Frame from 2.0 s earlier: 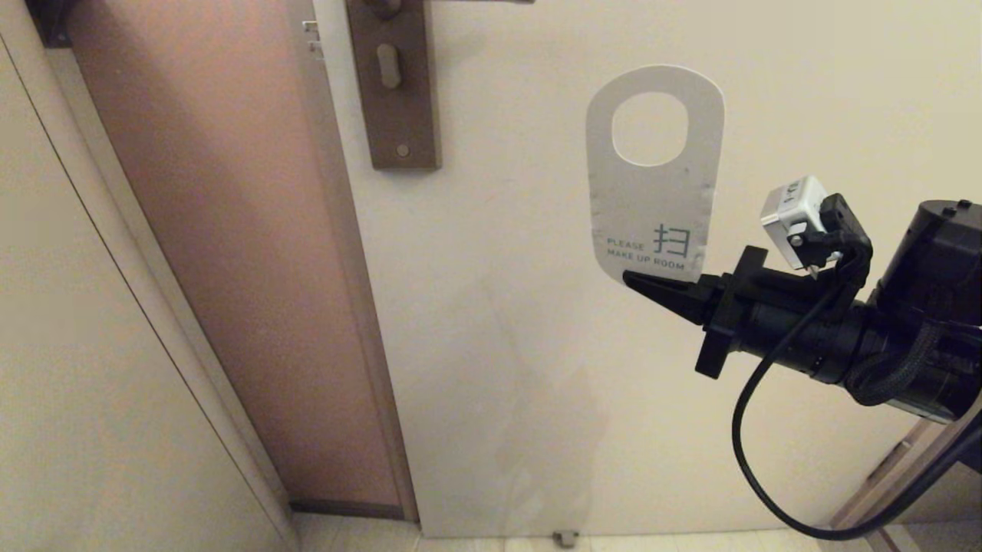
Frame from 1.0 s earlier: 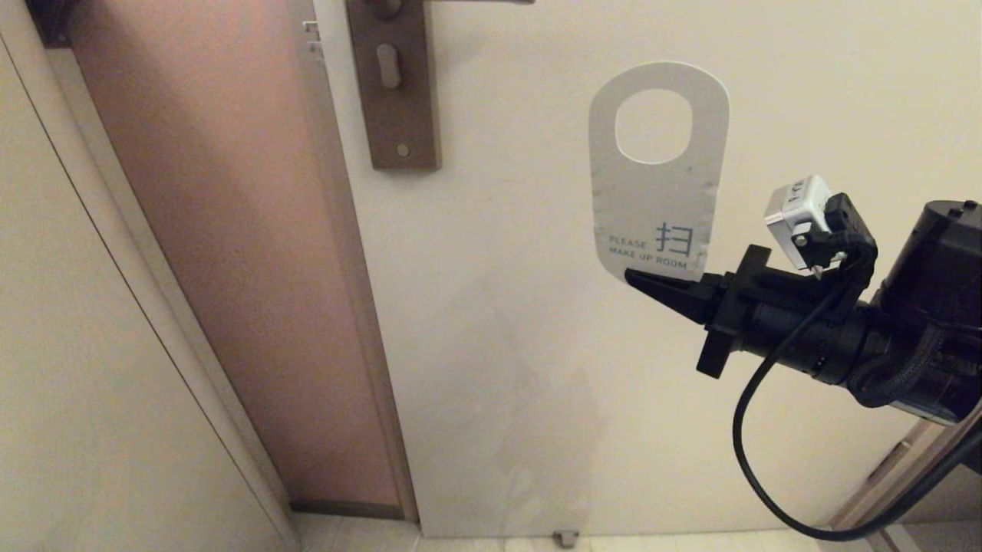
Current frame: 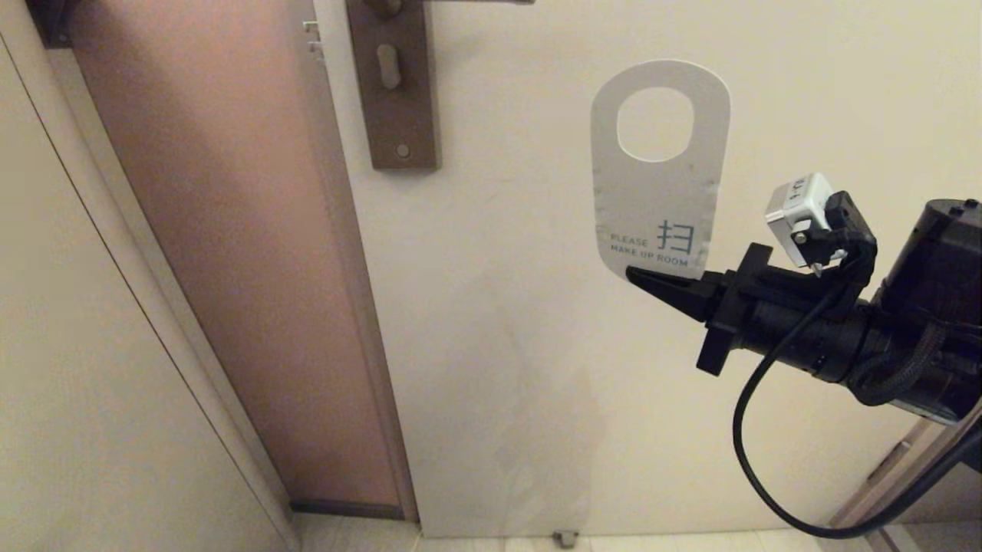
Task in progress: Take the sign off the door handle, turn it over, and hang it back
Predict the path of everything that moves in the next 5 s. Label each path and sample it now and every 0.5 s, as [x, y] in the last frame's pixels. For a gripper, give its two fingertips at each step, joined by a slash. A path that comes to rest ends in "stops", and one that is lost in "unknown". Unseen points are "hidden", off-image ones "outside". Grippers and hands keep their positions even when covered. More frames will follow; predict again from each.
two-sided door hanger sign: [660, 179] [657, 183] [654, 187] [651, 190] [649, 196] [642, 207] [633, 221] [624, 234] [618, 246] [617, 247] [619, 238]
robot's right gripper: [630, 263]/[632, 262] [629, 266]/[631, 264] [628, 268]/[630, 266] [627, 270]/[628, 268] [626, 273]/[627, 271] [624, 287]/[625, 285] [617, 294]/[619, 292] [615, 302]/[616, 300] stops

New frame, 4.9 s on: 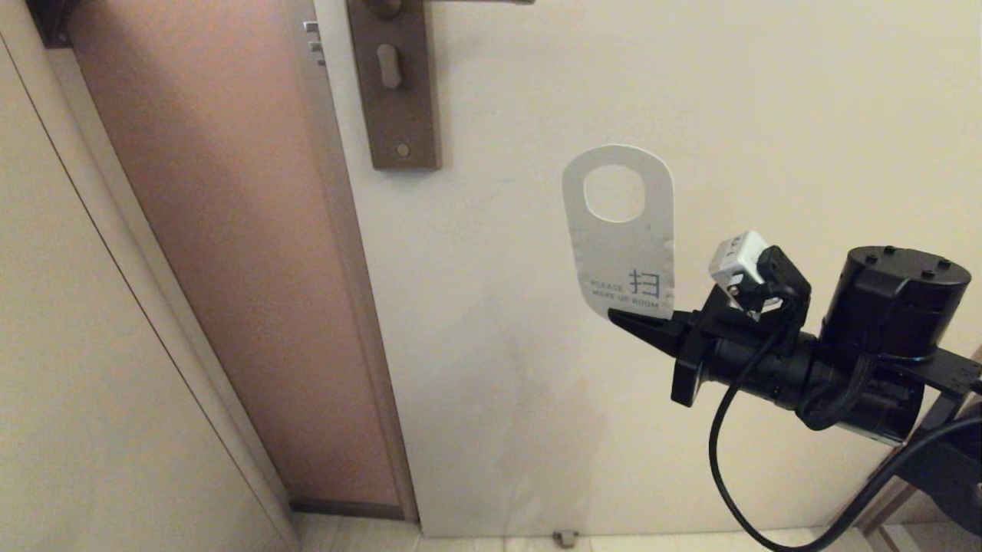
two-sided door hanger sign: [620, 239] [617, 235] [606, 212] [609, 166] [634, 120] [624, 79] [602, 55] [593, 54] [583, 56] [552, 60] [518, 63]
robot's right gripper: [612, 306]/[613, 304] [610, 302]/[611, 300] [599, 282]/[601, 280] [611, 242]/[612, 241] [627, 200]/[629, 199] [612, 170]/[614, 170] [588, 153]/[590, 152] [583, 140]/[585, 139] [573, 138]/[575, 137] [541, 142]/[543, 142] [514, 149]/[517, 148]

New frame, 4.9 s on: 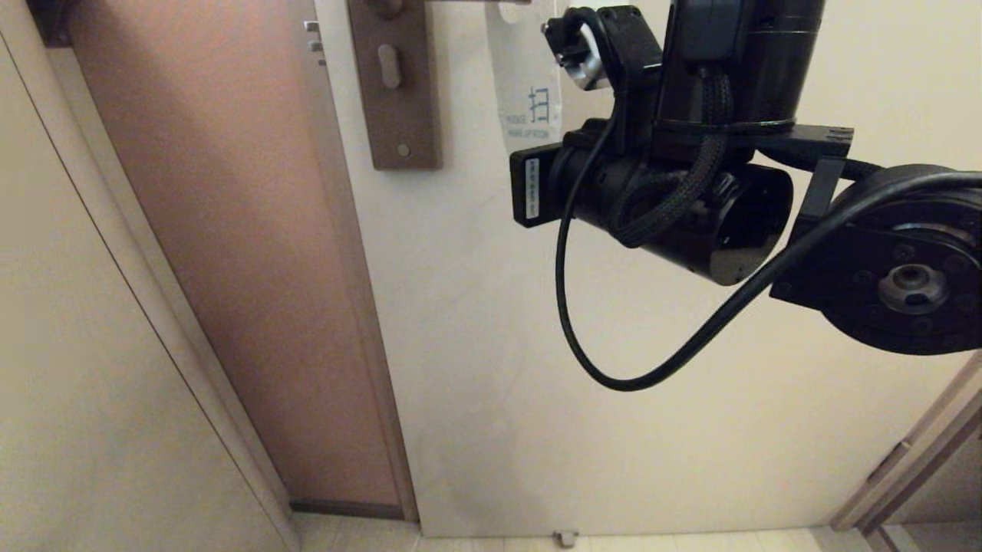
two-sided door hanger sign: [525, 63] [498, 65] [475, 69] [454, 73] [440, 78] [439, 78] [440, 78] [439, 78] [435, 78] [430, 76] [426, 74]
robot's right gripper: [519, 146]/[521, 145] [500, 145]/[503, 145] [454, 149]/[457, 148] [432, 170]/[434, 169] [406, 186]/[455, 170] [388, 194]/[471, 164] [410, 180]/[485, 154] [466, 138]/[468, 137] [451, 109]/[453, 108] [427, 108]/[429, 108] [428, 96]/[430, 95]

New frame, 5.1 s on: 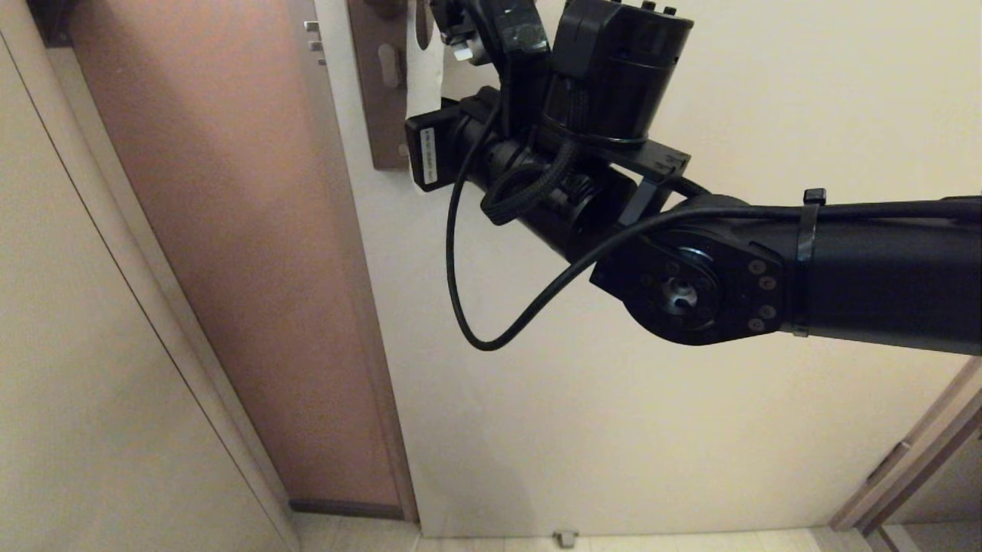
two-sided door hanger sign: [425, 74] [402, 70] [384, 68] stops
robot's right gripper: [423, 91]/[425, 90] [382, 83]/[385, 83] [355, 90]/[358, 89] [363, 94]/[365, 93] [385, 114]/[387, 114] [395, 121]/[397, 120] [452, 146]/[454, 145] [579, 157]/[580, 157] [690, 166]/[692, 165] [793, 210]/[795, 210] [895, 280]/[897, 280]

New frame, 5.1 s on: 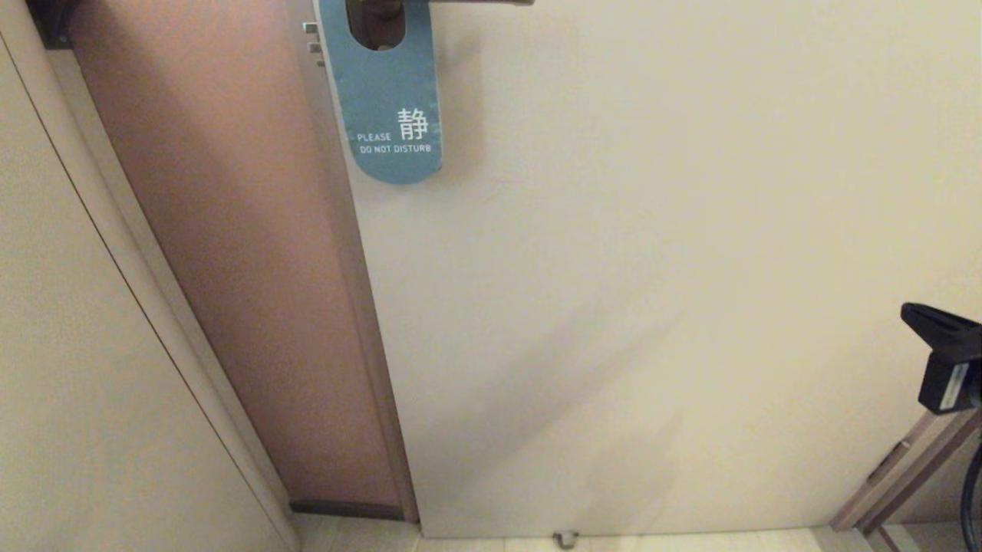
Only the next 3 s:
robot's right gripper: [903, 299]/[905, 298] [933, 465]/[935, 464] [971, 549]/[973, 548] outside outside stops

